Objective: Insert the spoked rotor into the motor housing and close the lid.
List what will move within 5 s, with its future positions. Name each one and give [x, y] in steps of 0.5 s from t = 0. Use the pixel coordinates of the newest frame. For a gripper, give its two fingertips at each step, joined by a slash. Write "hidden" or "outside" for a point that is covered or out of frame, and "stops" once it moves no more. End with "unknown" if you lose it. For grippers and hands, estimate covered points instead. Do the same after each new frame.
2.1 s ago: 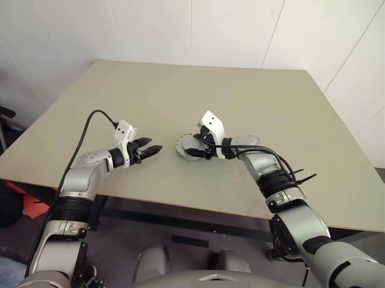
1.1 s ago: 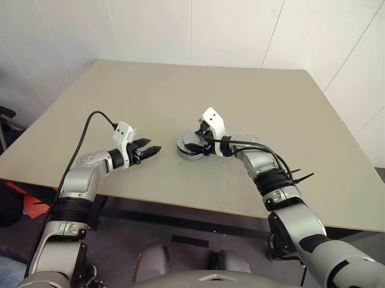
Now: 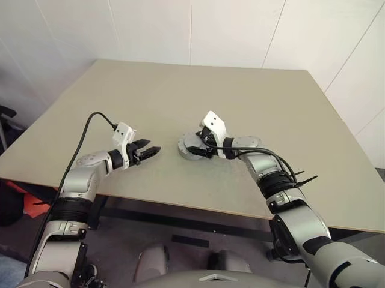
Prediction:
round grey motor housing: [192, 146] [192, 146] [192, 146] [192, 146] [194, 147] [199, 147] [202, 145] [204, 145] [201, 146] [197, 144] [196, 140]
left gripper: [161, 148]/[150, 141] [165, 147]/[155, 140] [180, 119]/[178, 124] [186, 132]/[183, 137] [185, 140]/[183, 143] [189, 141]/[187, 145] [192, 142]/[189, 146] [194, 142]/[191, 146] [191, 142]/[188, 146] [185, 141]/[182, 145] [186, 143]/[183, 146]
right gripper: [186, 148]/[195, 133] [186, 148]/[196, 134] [186, 148]/[196, 134] [185, 148]/[196, 133] [188, 149]/[197, 134] [191, 149]/[202, 131] [208, 143]/[216, 133] [225, 140]/[229, 143] [204, 146]/[210, 150] [185, 142]/[194, 151] [188, 137]/[194, 147]

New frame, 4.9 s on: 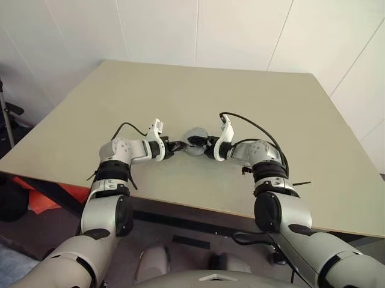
round grey motor housing: [196, 142] [197, 134] [189, 113] [184, 113] [182, 113] [180, 112] [179, 112] [179, 111] [164, 116] [144, 122] [133, 131]
left gripper: [186, 144]/[183, 148] [184, 139]/[182, 142] [163, 116]/[160, 123] [168, 102]/[164, 117] [173, 98]/[168, 116] [175, 96]/[169, 115] [177, 94]/[171, 114] [176, 97]/[171, 111] [160, 103]/[157, 116] [140, 111]/[138, 122] [127, 121]/[127, 132]
right gripper: [187, 139]/[194, 148] [190, 130]/[195, 140] [183, 109]/[188, 121] [178, 109]/[184, 121] [175, 109]/[182, 121] [173, 108]/[181, 121] [171, 107]/[180, 120] [172, 106]/[180, 120] [175, 107]/[183, 120] stops

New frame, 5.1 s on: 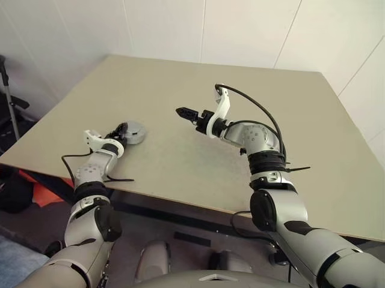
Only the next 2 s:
round grey motor housing: [132, 133] [113, 139] [121, 136] stops
left gripper: [126, 123]/[126, 134] [99, 124]/[100, 138] [89, 111]/[92, 125] [131, 111]/[122, 117] [169, 127]/[152, 116]
right gripper: [176, 110]/[185, 121] [177, 112]/[186, 122] [176, 116]/[189, 120] [196, 120]/[212, 115] [218, 123]/[234, 112]

